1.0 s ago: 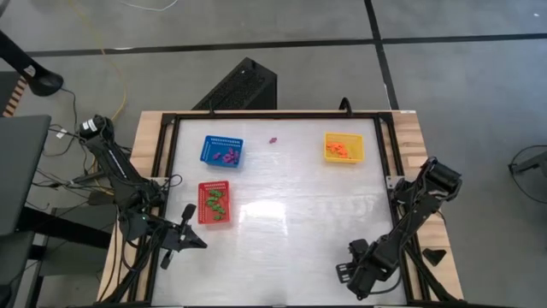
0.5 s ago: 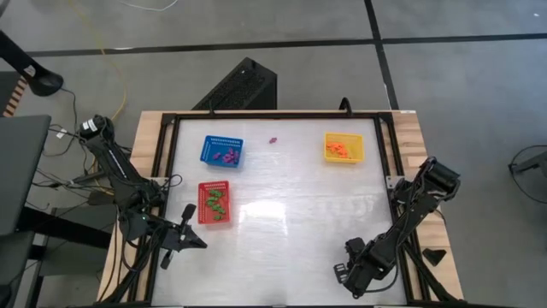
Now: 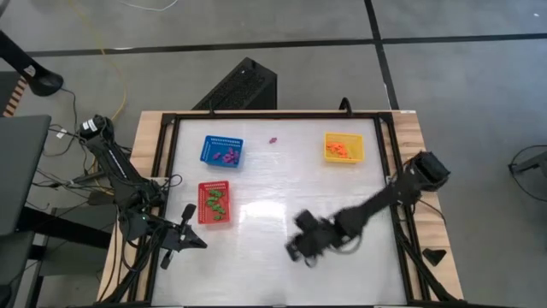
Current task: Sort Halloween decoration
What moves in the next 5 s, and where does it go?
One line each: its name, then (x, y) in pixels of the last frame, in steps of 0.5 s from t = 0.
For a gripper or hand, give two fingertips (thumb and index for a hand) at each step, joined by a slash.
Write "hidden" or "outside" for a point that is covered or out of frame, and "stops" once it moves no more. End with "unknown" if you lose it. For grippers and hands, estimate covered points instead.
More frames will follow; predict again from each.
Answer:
small pink decoration: (273, 140) (273, 140) (273, 140) (273, 140) hidden hidden hidden hidden hidden hidden (220, 157)
robot's left gripper: (207, 246)/(207, 246) (207, 246)/(207, 246) (206, 248)/(206, 248) (207, 246)/(207, 246) (212, 236)/(212, 236) stops
robot's right gripper: (296, 245)/(299, 243) (222, 207)/(223, 205) (212, 204)/(216, 194) (252, 162)/(258, 152) (265, 143)/(274, 136) (270, 143)/(279, 137) (275, 140)/(280, 137) (277, 140)/(280, 138) (266, 142)/(268, 141) (231, 149)/(233, 147) (223, 150)/(228, 144)

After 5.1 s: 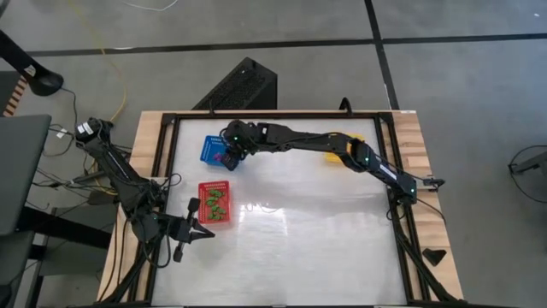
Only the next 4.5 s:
human hand: outside outside outside outside (504, 211)/(499, 219) (471, 141)/(468, 150) (429, 81)/(427, 91) (395, 42)/(396, 52) (379, 26)/(381, 36) outside
robot's left gripper: (215, 235)/(215, 235) (217, 236)/(217, 236) (246, 217)/(246, 217) (220, 193)/(220, 193) stops
robot's right gripper: (225, 150)/(230, 144) (264, 162)/(268, 153) (292, 192)/(293, 183) (321, 186)/(321, 177) (326, 179)/(327, 172) (327, 169)/(328, 162) (327, 169)/(328, 162) (328, 176)/(329, 169) (330, 180)/(332, 174) (330, 180)/(332, 174)

